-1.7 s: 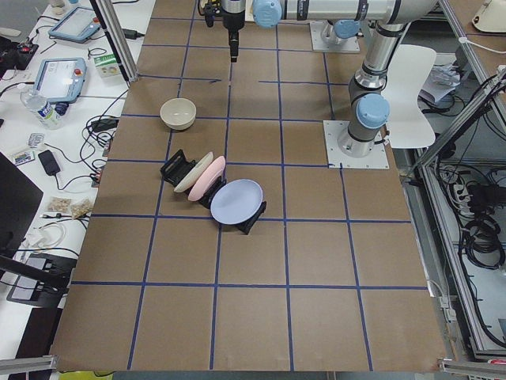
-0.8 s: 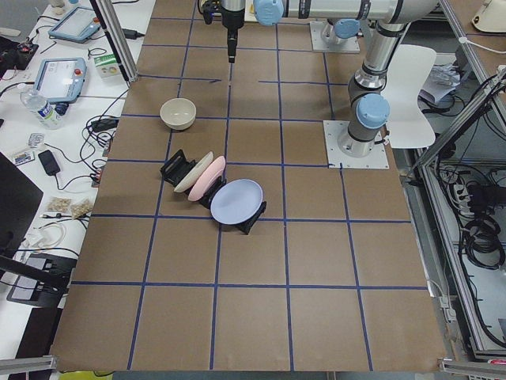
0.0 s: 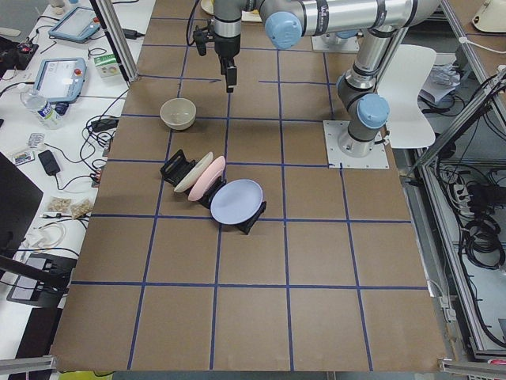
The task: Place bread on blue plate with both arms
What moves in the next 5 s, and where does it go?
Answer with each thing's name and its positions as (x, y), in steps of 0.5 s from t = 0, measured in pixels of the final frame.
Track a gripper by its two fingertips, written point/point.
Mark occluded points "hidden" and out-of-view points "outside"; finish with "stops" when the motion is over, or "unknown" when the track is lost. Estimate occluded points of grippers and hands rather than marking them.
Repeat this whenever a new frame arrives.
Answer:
blue plate: (236, 201) (236, 201) (236, 201) (236, 201) (237, 200) (243, 193) (248, 186) (250, 167) (240, 121) (223, 74) (224, 66)
robot's left gripper: (230, 97)/(224, 80) (246, 157)/(231, 139) (258, 209)/(240, 192) (260, 217)/(244, 203) (258, 218)/(252, 212) (253, 214)/(253, 214) (258, 206)/(258, 206) (278, 177)/(278, 177) (259, 124)/(259, 124) (243, 74)/(243, 74) (242, 65)/(242, 65)

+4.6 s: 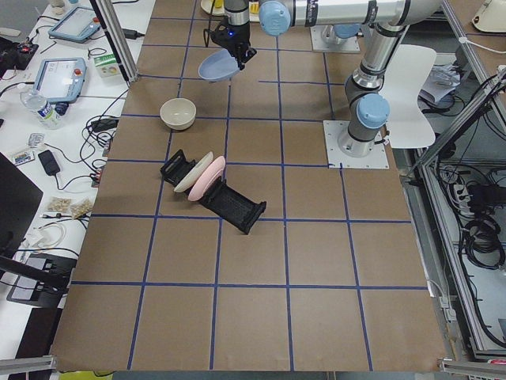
blue plate: (220, 65) (225, 66) (230, 70) (233, 76) stops
robot's left gripper: (242, 69)/(242, 69) (243, 67)/(243, 67) (245, 78)/(245, 78) (247, 82)/(243, 78) (246, 79)/(237, 66) (251, 58)/(247, 44) (245, 57)/(242, 41) stops
robot's right gripper: outside outside outside outside outside (258, 10)/(260, 2) (259, 15)/(261, 6) (261, 14)/(262, 5) (262, 14)/(263, 7) (260, 2)/(260, 1) (253, 1)/outside

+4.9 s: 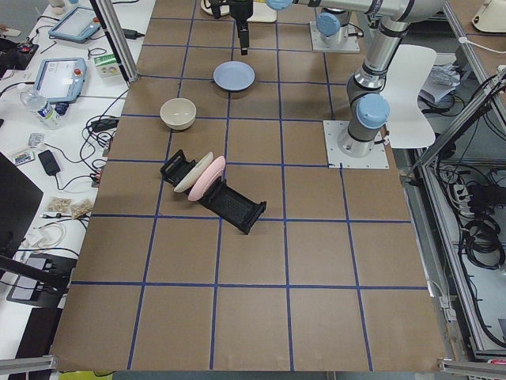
yellow ridged bread: hidden (247, 15) (243, 32) (237, 52) (233, 69) (236, 74) (235, 78) stops
robot's right gripper: outside (245, 14)/(245, 13) (238, 39)/(238, 38) (232, 64)/(232, 63) (232, 72)/(232, 71) (235, 76)/(234, 73) (227, 65)/(227, 56) (229, 31)/(229, 20) (232, 6)/outside (237, 2)/outside outside

